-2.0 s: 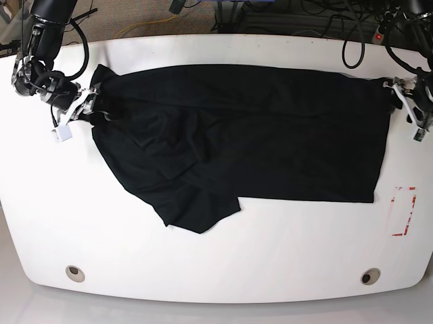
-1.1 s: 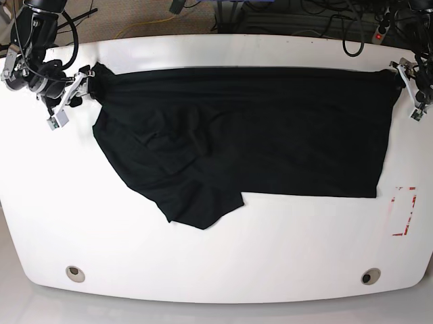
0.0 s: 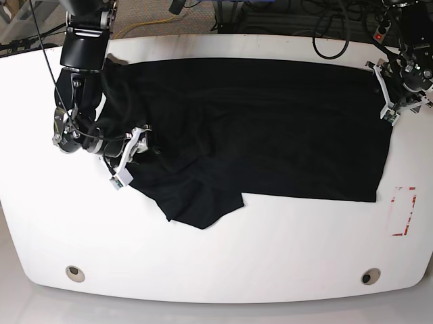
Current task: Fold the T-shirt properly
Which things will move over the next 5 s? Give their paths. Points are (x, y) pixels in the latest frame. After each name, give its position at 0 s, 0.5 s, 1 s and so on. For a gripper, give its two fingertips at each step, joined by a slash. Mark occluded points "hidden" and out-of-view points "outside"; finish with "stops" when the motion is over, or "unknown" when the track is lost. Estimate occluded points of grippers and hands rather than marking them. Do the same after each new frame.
black T-shirt: (239, 132) (239, 132) (239, 136) (239, 138) (239, 139) (239, 140) (239, 140) (239, 140) (239, 140) (238, 142) (237, 146)
robot's left gripper: (396, 107)/(377, 95) (392, 104)/(374, 92) (392, 100)/(374, 89) (390, 100)/(373, 88) (391, 105)/(373, 94) (391, 107)/(373, 96) (403, 134)/(382, 124) (414, 182)/(382, 176) (394, 190)/(366, 190) (381, 191)/(355, 193) (358, 192)/(357, 192)
robot's right gripper: (164, 151)/(146, 158) (169, 151)/(159, 155) (161, 169)/(161, 170) (168, 180)/(163, 182) (146, 191)/(122, 196) (146, 192)/(125, 194) (150, 189)/(149, 189) (149, 195)/(149, 195) (150, 193)/(150, 193) (150, 188)/(150, 188) (146, 201)/(146, 201)

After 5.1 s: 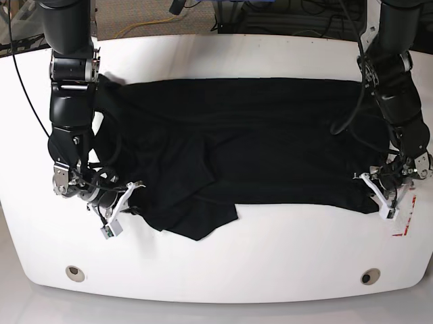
black T-shirt: (237, 146) (235, 156) (234, 140) (231, 128) (228, 116) stops
robot's left gripper: (364, 195)/(363, 195) (372, 196)/(371, 196) (377, 171)/(376, 171) (380, 153)/(379, 152) (399, 134)/(370, 121) (413, 152)/(384, 140) (381, 136)/(355, 122) (389, 146)/(361, 132) (389, 148)/(361, 136) (387, 151)/(360, 139) (393, 161)/(365, 154)
robot's right gripper: (143, 208)/(143, 208) (129, 210)/(128, 210) (113, 188)/(112, 189) (121, 150)/(120, 151) (131, 119)/(107, 128) (104, 151)/(76, 160) (105, 161)/(80, 165) (136, 172)/(112, 180) (133, 159)/(110, 167) (139, 148)/(119, 152) (127, 156)/(126, 156)

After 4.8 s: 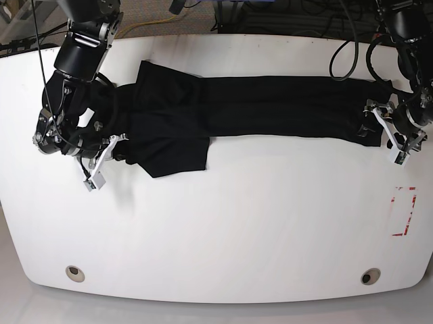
black T-shirt: (227, 114) (227, 114) (227, 116) (231, 120) (233, 133) (233, 146) (232, 142) (228, 129) (225, 117) (225, 111) (225, 110)
robot's left gripper: (387, 151)/(360, 140) (398, 161)/(368, 159) (382, 148)/(357, 146) (375, 156)/(375, 156) (387, 185)/(387, 185) (393, 208)/(392, 208) (387, 189)/(386, 189) (386, 156)/(386, 155) (386, 124)/(385, 124) (395, 123)/(384, 117) (418, 143)/(399, 134)
robot's right gripper: (127, 156)/(126, 156) (128, 156)/(128, 156) (130, 162)/(129, 162) (130, 164)/(129, 164) (122, 199)/(122, 199) (117, 224)/(117, 224) (113, 194)/(112, 194) (124, 152)/(123, 152) (115, 127)/(115, 127) (112, 116)/(100, 118) (107, 132)/(85, 140)

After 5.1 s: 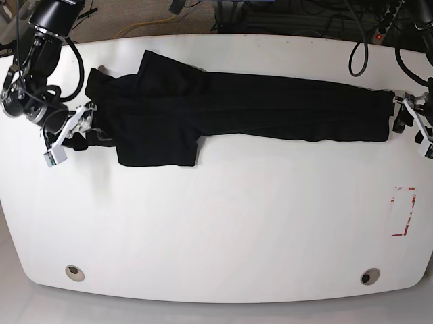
black T-shirt: (225, 110) (225, 111) (224, 111) (223, 111) (223, 110) (222, 107) (222, 104) (222, 104) (221, 107) (214, 132) (216, 135)
robot's left gripper: (415, 147)/(396, 138) (374, 141)/(357, 132) (371, 128)/(355, 120) (372, 121)/(356, 112) (368, 121)/(351, 112) (366, 122)/(349, 113) (365, 123)/(349, 114) (365, 124)/(348, 115) (364, 124)/(348, 115) (353, 144)/(334, 135) (388, 157)/(365, 153)
robot's right gripper: (108, 141)/(86, 149) (124, 163)/(101, 166) (139, 162)/(120, 163) (124, 166)/(123, 166) (109, 143)/(109, 143) (98, 120)/(91, 120) (87, 122)/(66, 123) (136, 112)/(115, 119) (127, 116)/(105, 118) (122, 147)/(101, 148) (122, 148)/(101, 148)

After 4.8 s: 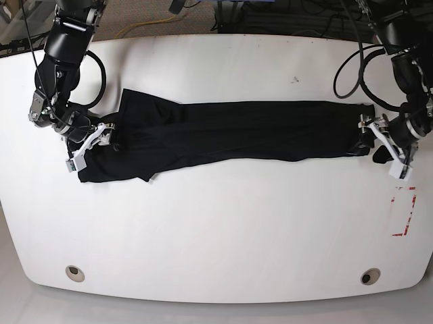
black T-shirt: (216, 135) (215, 135) (215, 136) (212, 137) (201, 141) (188, 142) (182, 142) (181, 142) (183, 143) stops
robot's left gripper: (371, 165)/(347, 156) (385, 140)/(364, 139) (365, 134)/(349, 135) (353, 144)/(350, 144) (308, 157)/(305, 154) (265, 165)/(263, 163) (233, 168)/(220, 156) (210, 197)/(190, 170) (276, 178)/(255, 155) (218, 172)/(201, 148) (202, 200)/(183, 171)

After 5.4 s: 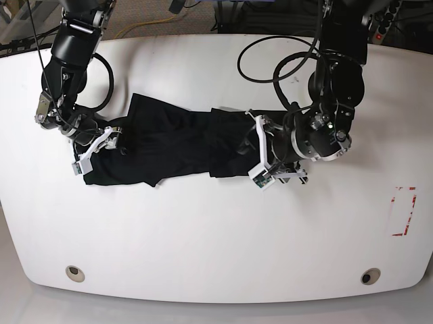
black T-shirt: (187, 144) (187, 144) (187, 144) (188, 145) (190, 145) (192, 145) (193, 145) (194, 143) (186, 149) (183, 159) (185, 164)
robot's left gripper: (254, 172)/(240, 155) (245, 160)/(245, 160) (192, 156)/(192, 156) (196, 192)/(196, 191) (280, 167)/(274, 163) (288, 149)/(282, 144) (304, 158)/(298, 153) (305, 146)/(300, 142) (292, 146)/(287, 142) (266, 143)/(261, 139) (261, 145)/(256, 140)
robot's right gripper: (130, 152)/(109, 152) (130, 151)/(109, 152) (130, 152)/(109, 152) (130, 152)/(109, 152) (134, 160)/(115, 160) (99, 185)/(81, 183) (108, 165)/(90, 157) (131, 164)/(117, 157) (113, 165)/(112, 165) (112, 179)/(110, 179) (169, 179)/(166, 181)

